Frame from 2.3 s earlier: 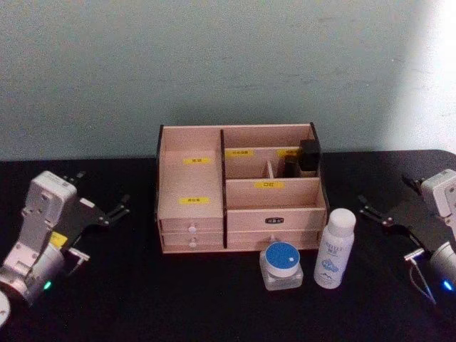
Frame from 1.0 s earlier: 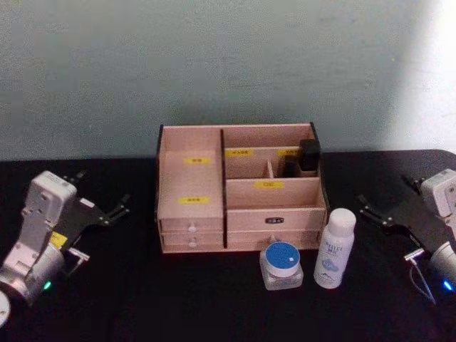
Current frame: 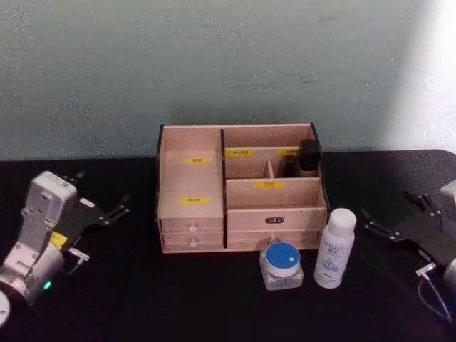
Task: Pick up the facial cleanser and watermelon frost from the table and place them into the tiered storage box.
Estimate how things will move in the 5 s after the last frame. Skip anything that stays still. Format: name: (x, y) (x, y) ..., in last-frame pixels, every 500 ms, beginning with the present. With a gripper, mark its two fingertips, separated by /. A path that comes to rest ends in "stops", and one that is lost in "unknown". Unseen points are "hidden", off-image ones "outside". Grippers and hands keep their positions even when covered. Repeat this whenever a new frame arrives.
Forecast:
white spray bottle: (335, 249) (335, 249) (335, 249) (335, 249) (334, 249) (333, 249) (332, 250) (330, 251) (332, 244) (336, 203) (319, 161)
robot's right gripper: (367, 213)/(407, 191) (370, 246)/(408, 221) (348, 268)/(380, 238) (328, 262)/(360, 234) (317, 254)/(348, 229) (312, 254)/(343, 228) (314, 252)/(341, 229) (318, 248)/(337, 232) (320, 241)/(339, 225) (326, 198)/(346, 182) (307, 155)/(326, 140)

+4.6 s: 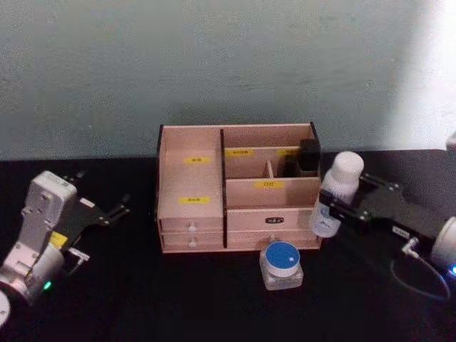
white spray bottle: (336, 194) (314, 153) (295, 145) (276, 136) (264, 134) (261, 143) (258, 151) (255, 158) stops
robot's right gripper: (324, 189)/(344, 172) (301, 147)/(321, 132) (272, 126)/(291, 113) (258, 126)/(277, 113) (251, 126)/(269, 114) (246, 136)/(263, 124) (245, 149)/(262, 137) (244, 157)/(261, 145) (244, 158)/(261, 145) (239, 162)/(267, 143) (240, 157)/(268, 137)

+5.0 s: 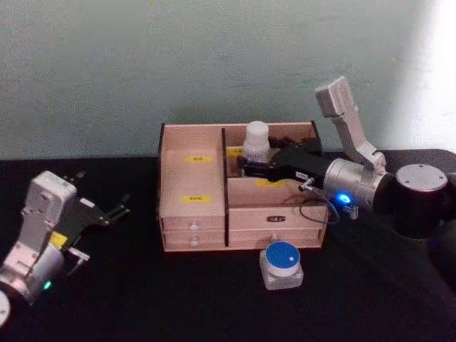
robot's right gripper: (240, 157)/(268, 137) (247, 148)/(276, 125) (269, 194)/(297, 165) (278, 255)/(304, 222) (277, 269)/(302, 237) (275, 269)/(300, 238) (269, 269)/(294, 238) (268, 269)/(293, 239) (268, 269)/(293, 239) (271, 264)/(289, 242) (271, 264)/(289, 242)

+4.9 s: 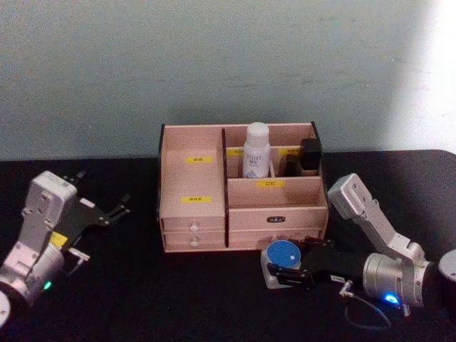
clear jar with blue lid: (282, 264) (281, 261) (270, 232) (246, 196) (223, 168) (208, 158) (201, 161) (200, 168) (201, 172) stops
robot's right gripper: (271, 264)/(289, 242) (271, 261)/(289, 237) (261, 233)/(278, 207) (238, 192)/(256, 167) (211, 167)/(229, 144) (196, 152)/(214, 133) (189, 158)/(207, 140) (187, 164)/(206, 146) (189, 168)/(208, 152) (189, 169)/(208, 152) (186, 172)/(211, 150)

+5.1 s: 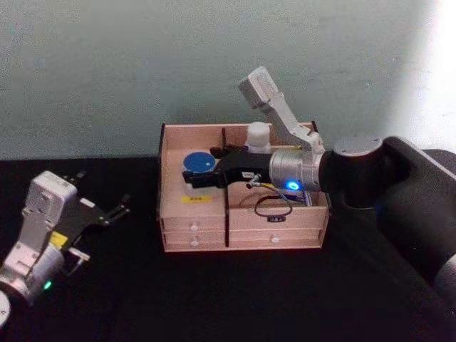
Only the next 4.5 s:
robot's right gripper: (186, 173)/(212, 150) (186, 173)/(212, 150) (188, 151)/(216, 127) (226, 117)/(257, 94) (294, 111)/(330, 95) (332, 124)/(372, 113) (345, 145)/(387, 137) (343, 163)/(384, 155) stops

